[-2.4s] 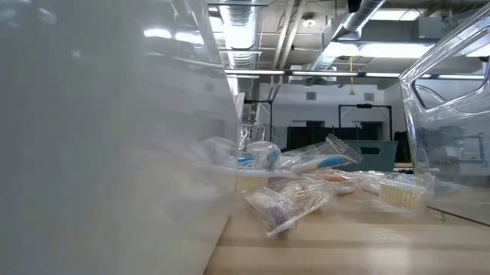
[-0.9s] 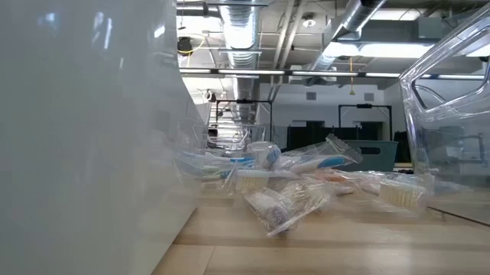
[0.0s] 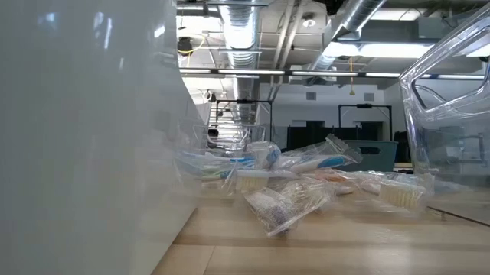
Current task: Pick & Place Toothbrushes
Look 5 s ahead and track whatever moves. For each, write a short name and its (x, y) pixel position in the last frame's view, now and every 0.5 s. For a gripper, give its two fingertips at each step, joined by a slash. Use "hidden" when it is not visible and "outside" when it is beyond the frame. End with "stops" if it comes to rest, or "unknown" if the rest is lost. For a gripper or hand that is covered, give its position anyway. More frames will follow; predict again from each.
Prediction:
robot's left gripper: outside outside outside outside outside outside (212, 68)/(212, 68) (219, 109)/(219, 109) (202, 127)/(202, 126) (198, 144)/(201, 142) (193, 170)/(197, 169)

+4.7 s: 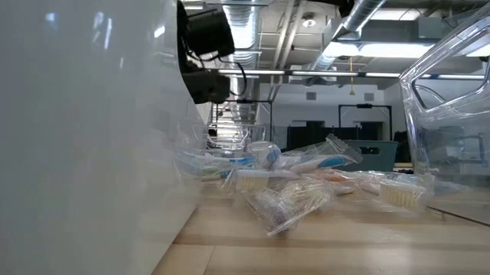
wrapped green toothbrush: (201, 170) (201, 170) (201, 170) (201, 170) (201, 170) (201, 170) (201, 170) (201, 170) (201, 170) (201, 163) (206, 123)
robot's left gripper: (192, 164)/(195, 163) (194, 170)/(198, 168) (194, 169)/(198, 169) (185, 171)/(189, 171) (183, 168)/(189, 167) (183, 166)/(189, 166) (184, 165)/(190, 165) (184, 167)/(190, 167) (181, 175)/(188, 175) (183, 173)/(184, 173) (190, 130)/(191, 130)

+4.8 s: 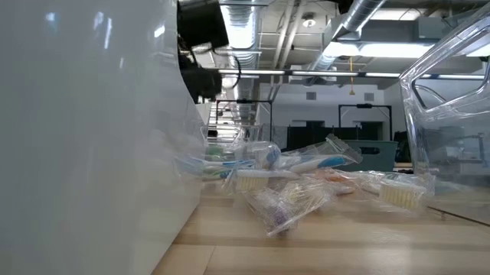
wrapped green toothbrush: (202, 154) (212, 77) (227, 62) (211, 108) (221, 139) (220, 145) (216, 149) (214, 152) stops
robot's left gripper: (184, 156)/(184, 156) (200, 86)/(201, 86) (226, 57)/(227, 57) (205, 112)/(206, 112) (215, 137)/(216, 137) (212, 141)/(212, 141) (206, 142)/(207, 142) (202, 144)/(203, 144) (195, 150)/(197, 149) (198, 149)/(200, 149) (199, 149)/(201, 149)
robot's right gripper: outside outside outside outside (297, 3)/(297, 3) stops

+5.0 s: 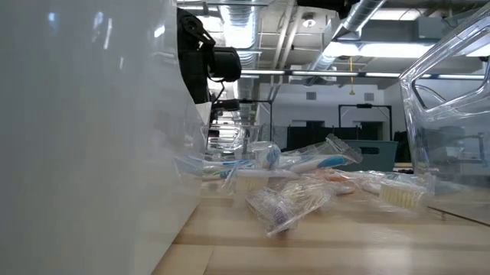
robot's left gripper: (199, 149)/(201, 149) (196, 150)/(201, 149) (194, 150)/(207, 149) (205, 124)/(217, 120) (223, 89)/(233, 86) (251, 68)/(258, 64) (286, 23)/(288, 13) outside outside outside outside
robot's right gripper: (297, 1)/(297, 1) outside outside outside outside outside outside outside outside outside (342, 41)/(342, 42)

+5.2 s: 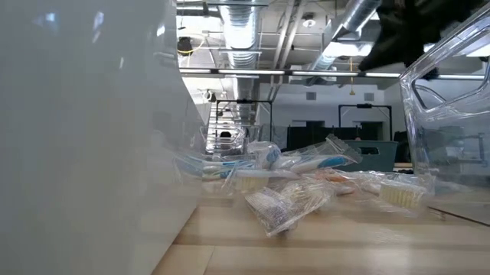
robot's right gripper: (360, 69)/(361, 70) (400, 104)/(401, 104) (419, 134)/(419, 135) (421, 140)/(420, 140) (406, 142)/(406, 142) (422, 179)/(416, 176) (416, 181)/(405, 176) (411, 181)/(398, 174) (400, 179)/(387, 173) (405, 181)/(388, 174) (409, 192)/(391, 182)

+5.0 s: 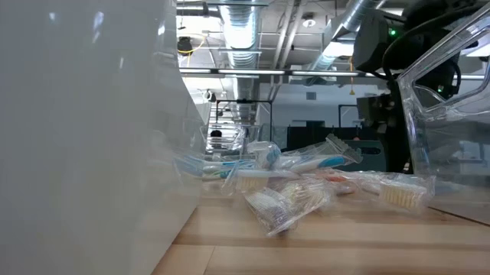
wrapped pink toothbrush: (417, 183) (419, 183) (420, 183) (422, 182) (424, 177) (423, 155) (416, 104) (420, 43) (436, 16) hidden hidden
robot's right gripper: (409, 192)/(391, 182) (410, 194)/(393, 185) (406, 193)/(399, 189) (404, 192)/(403, 191) (406, 185)/(405, 184) (400, 161)/(399, 161) (390, 110)/(388, 110) (398, 42)/(396, 43) outside outside outside

